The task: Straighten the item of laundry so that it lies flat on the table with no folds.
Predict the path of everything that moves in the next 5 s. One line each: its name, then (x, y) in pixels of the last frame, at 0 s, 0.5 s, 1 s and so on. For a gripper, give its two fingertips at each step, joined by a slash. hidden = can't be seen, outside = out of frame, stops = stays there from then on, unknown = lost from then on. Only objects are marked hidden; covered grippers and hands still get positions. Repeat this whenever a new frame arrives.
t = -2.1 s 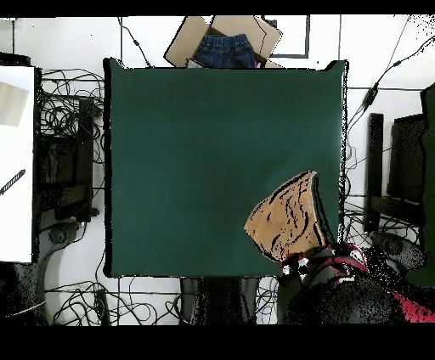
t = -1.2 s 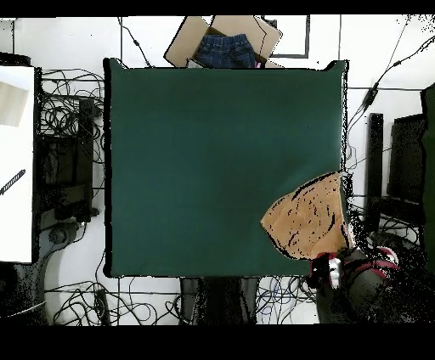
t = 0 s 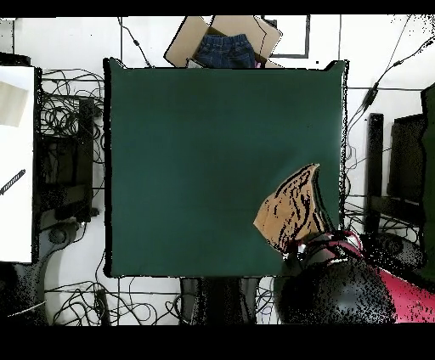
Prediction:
tan towel: (296, 216) (284, 207) (284, 208) (279, 207) (276, 209) (269, 222) (252, 245) (237, 232) (207, 229) (211, 209) (212, 202)
gripper: (319, 234)/(319, 234) (301, 224)/(301, 224) (294, 226)/(294, 226) (290, 227)/(290, 227) (289, 228)/(289, 228) (282, 255)/(282, 255) (267, 270)/(267, 270) (233, 266)/(233, 266) (210, 261)/(210, 261) (207, 233)/(207, 233) (194, 226)/(194, 226)

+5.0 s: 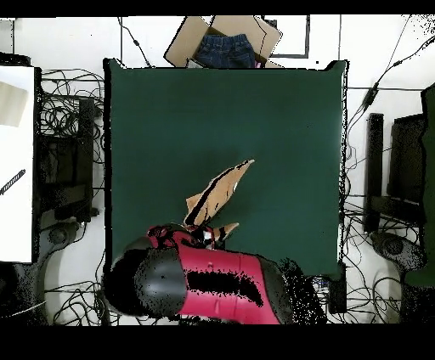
tan towel: (212, 202) (199, 190) (187, 178) (178, 162) (168, 148) (158, 134) (157, 131) (156, 140) (165, 149) (169, 155) (172, 162)
gripper: (195, 227)/(195, 227) (179, 216)/(179, 216) (173, 204)/(173, 204) (162, 183)/(162, 183) (142, 172)/(142, 172) (127, 143)/(127, 143) (123, 133)/(123, 133) (128, 139)/(128, 139) (151, 144)/(151, 144) (165, 145)/(165, 145) (172, 157)/(172, 157)

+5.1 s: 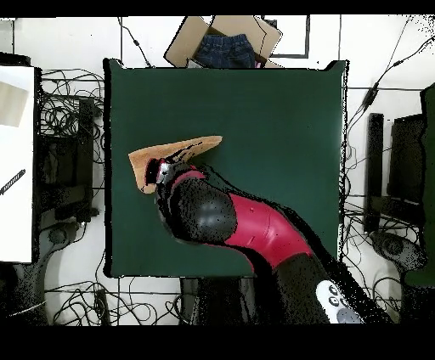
tan towel: (173, 164) (174, 165) (180, 164) (187, 164) (191, 166) (193, 168) (196, 168) (198, 168) (199, 168) stops
gripper: (172, 160)/(172, 160) (186, 166)/(186, 166) (199, 168)/(199, 168) (218, 173)/(218, 173) (225, 181)/(225, 181) (229, 183)/(229, 183) (241, 184)/(241, 184) (248, 183)/(248, 183) (251, 178)/(251, 178) (254, 173)/(254, 173) (257, 170)/(257, 170)

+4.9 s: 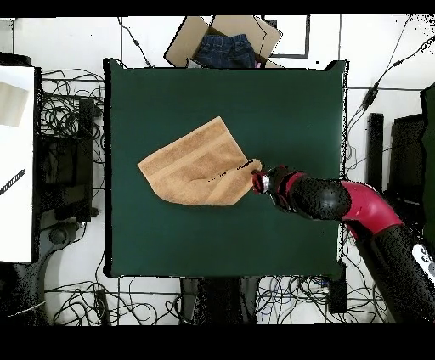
tan towel: (200, 165) (201, 165) (207, 166) (217, 167) (221, 168) (217, 168) (215, 168) (214, 167) (220, 167) (241, 169) (249, 172)
gripper: (256, 170)/(256, 170) (258, 170)/(258, 170) (269, 174)/(269, 174) (281, 178)/(281, 178) (283, 180)/(283, 180) (273, 178)/(273, 178) (260, 168)/(260, 168) (259, 159)/(259, 159) (274, 168)/(274, 168) (296, 181)/(296, 181) (301, 188)/(301, 188)

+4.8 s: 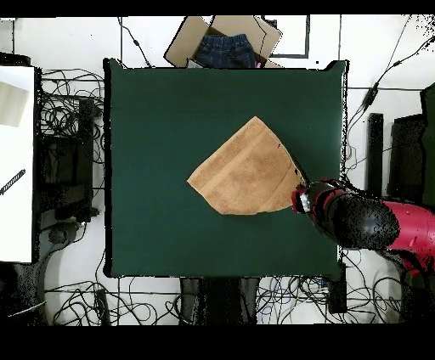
gripper: (302, 186)/(302, 186) (298, 191)/(298, 191) (289, 188)/(289, 188) (279, 187)/(279, 187) (278, 191)/(290, 186) (280, 190)/(292, 185) (283, 183)/(296, 177) (316, 190)/(331, 182) (300, 153)/(318, 144) (231, 149)/(247, 142) (235, 162)/(250, 158)

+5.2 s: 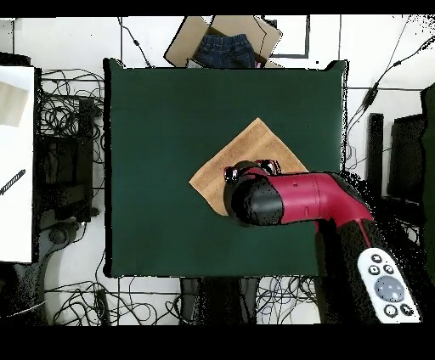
tan towel: (257, 175) (257, 175) (257, 175) (257, 175) (257, 175) (257, 175) (257, 175) (257, 175) (259, 175) (269, 178) (273, 181)
gripper: (243, 165)/(258, 161) (247, 174)/(261, 171) (243, 170)/(257, 167) (231, 156)/(244, 153) (230, 149)/(244, 146) (227, 152)/(240, 150) (220, 152)/(232, 149) (185, 156)/(197, 154) (191, 157)/(203, 157) (232, 163)/(244, 166) (239, 164)/(251, 167)

